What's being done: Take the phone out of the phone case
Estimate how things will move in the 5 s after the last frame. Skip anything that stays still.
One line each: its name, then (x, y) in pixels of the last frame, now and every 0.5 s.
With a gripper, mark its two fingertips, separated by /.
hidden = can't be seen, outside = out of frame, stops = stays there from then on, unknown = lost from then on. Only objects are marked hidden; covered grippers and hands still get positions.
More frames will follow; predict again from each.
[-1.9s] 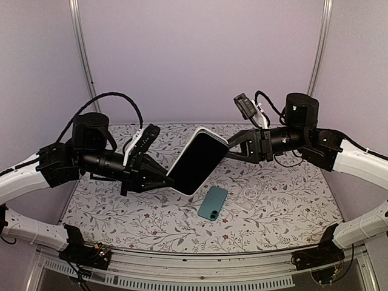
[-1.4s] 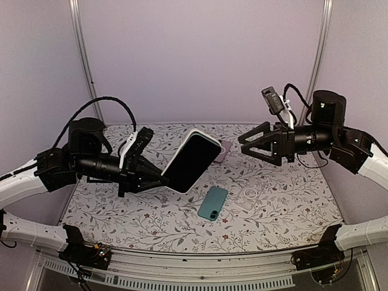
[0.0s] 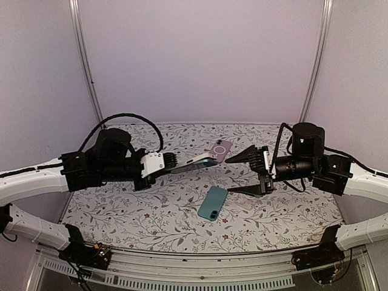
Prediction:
teal phone: (189, 166) (188, 166) (188, 165) (188, 166) (187, 166) (187, 167) (187, 169) (187, 172) (186, 173) (186, 174) (186, 176)
off-white phone case: (189, 164) (188, 164) (187, 164) (187, 164) (187, 164) (186, 165) (186, 168) (186, 170) (186, 171) (185, 172) (185, 174)
robot's left gripper: (168, 168)/(169, 171) (168, 169)/(168, 172) (167, 169)/(168, 172) (167, 170)/(168, 173) (167, 171)/(168, 174) (167, 172)/(168, 175) (168, 172)/(169, 176) (168, 175)/(168, 178) (167, 176)/(168, 179) stops
robot's right gripper: (228, 190)/(226, 162) (220, 192)/(219, 167) (214, 189)/(213, 165) (211, 184)/(211, 161) (210, 183)/(210, 159) (209, 184)/(209, 161) (208, 185)/(207, 163) (205, 182)/(204, 168) (201, 180)/(201, 170) (199, 180)/(198, 172) (196, 177)/(196, 175)

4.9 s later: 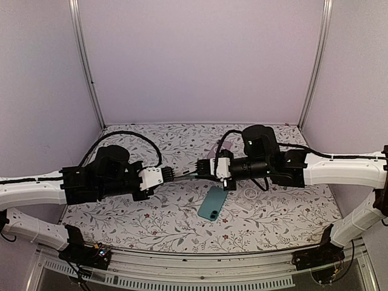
teal phone: (186, 175) (186, 180) (187, 183) (187, 186) (187, 187) (187, 186) (188, 188) (189, 189) (189, 190) (190, 191) (191, 183)
off-white phone case: (185, 173) (186, 178) (186, 182) (186, 184) (186, 185) (186, 182) (187, 181) (187, 180) (173, 175) (143, 166) (125, 192)
robot's left gripper: (165, 177)/(166, 180) (165, 160)/(171, 181) (180, 152)/(185, 175) (195, 169)/(197, 184) (196, 174)/(197, 185) (198, 176)/(198, 179) (192, 169)/(195, 177) (192, 174)/(193, 176) (182, 162)/(183, 163) (141, 156)/(142, 156) (122, 185)/(123, 184)
robot's right gripper: (196, 176)/(196, 174) (198, 180)/(198, 178) (200, 186)/(200, 184) (196, 192)/(196, 190) (197, 190)/(197, 188) (199, 187)/(199, 186) (199, 188)/(199, 186) (198, 188)/(197, 186) (200, 189)/(200, 187) (207, 193)/(207, 191) (207, 184)/(208, 182)

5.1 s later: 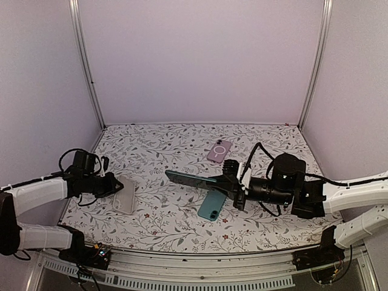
teal phone: (191, 181) (187, 184) (178, 190) (168, 198) (168, 206) stops
off-white phone case: (124, 195) (123, 201) stops
robot's left gripper: (121, 187)/(123, 186) (112, 190)/(121, 184) (98, 178)/(114, 167) (86, 155)/(104, 150) (85, 154)/(103, 151) stops
robot's right gripper: (207, 182)/(208, 180) (202, 181)/(203, 180) (182, 187)/(182, 186) (174, 203)/(174, 202) (171, 222)/(172, 213) (169, 226)/(172, 209) (162, 163)/(182, 144) (192, 124)/(215, 126) (210, 144)/(231, 150) (209, 151)/(229, 156) (210, 154)/(227, 156)

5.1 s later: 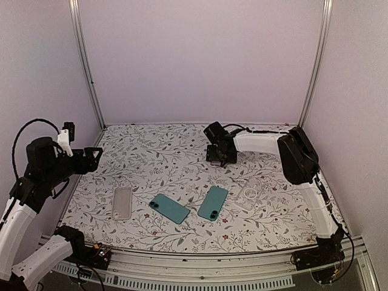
pink phone: hidden hidden (234, 161) (233, 159) (233, 158) (230, 160) (218, 159) (192, 164) (182, 172) (177, 173) (178, 171)
clear case with white ring: hidden hidden (234, 161) (233, 159) (233, 158) (230, 160) (218, 159) (192, 164) (182, 172) (177, 173) (178, 171)
robot's left gripper: (84, 151)/(102, 150) (84, 152)/(102, 151) (85, 153)/(103, 151) (86, 153)/(104, 151) (86, 153)/(104, 152) (88, 149)/(106, 149) (117, 148)/(122, 146) (139, 146)/(141, 142) (154, 148)/(156, 145) (160, 152)/(161, 150) (161, 156)/(162, 155)
robot's right gripper: (212, 159)/(230, 160) (219, 172)/(241, 170) (226, 173)/(246, 173) (226, 170)/(247, 170) (227, 169)/(244, 168) (229, 171)/(245, 168) (221, 160)/(236, 156) (200, 180)/(208, 163) (192, 190)/(196, 165) (187, 189)/(191, 164) (187, 187)/(192, 162)

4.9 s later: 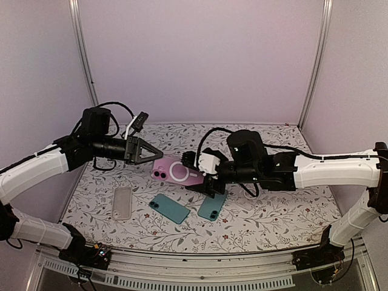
pink phone: (178, 172) (177, 164) (177, 154) (177, 144) (176, 141) (174, 141) (171, 141) (169, 139) (167, 136) (166, 137) (167, 142)
clear case with white ring: (178, 172) (177, 164) (177, 154) (177, 144) (176, 141) (174, 141) (171, 141) (169, 139) (167, 136) (166, 137) (167, 142)
robot's left gripper: (161, 156)/(162, 155) (162, 154)/(163, 154) (157, 139)/(157, 139) (155, 133)/(155, 133) (152, 130)/(152, 130) (148, 129)/(148, 129) (145, 132)/(145, 132) (143, 131)/(143, 131) (141, 130)/(141, 130) (140, 130)/(140, 131) (139, 128)/(144, 132)
robot's right gripper: (187, 187)/(192, 162) (186, 176)/(198, 148) (214, 157)/(220, 146) (210, 153)/(208, 150) (203, 146)/(201, 144) (196, 142)/(195, 141) (194, 142)/(192, 141) (191, 144)/(189, 143) (190, 137)/(189, 137) (188, 135)/(188, 135) (188, 142)/(188, 142)

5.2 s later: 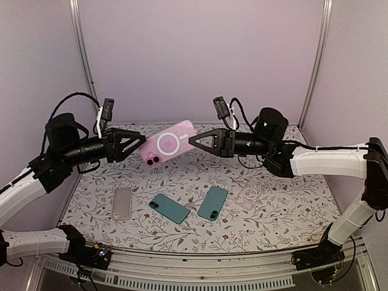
pink phone: (168, 144) (170, 142) (170, 141) (169, 142) (168, 144) (168, 144) (168, 143) (169, 143) (172, 144) (173, 149) (178, 148)
clear case with white ring: (168, 144) (170, 142) (170, 141) (169, 142) (168, 144) (168, 144) (168, 143) (169, 143) (172, 144) (173, 149) (178, 148)
robot's left gripper: (140, 135)/(145, 139) (147, 137)/(147, 138) (148, 137)/(148, 138) (146, 139)/(146, 140) (145, 142)/(146, 143) (145, 143)/(147, 144) (146, 143)/(149, 144) (147, 142)/(150, 144) (151, 141)/(155, 143) (152, 151)/(159, 154) (152, 136)/(166, 142)

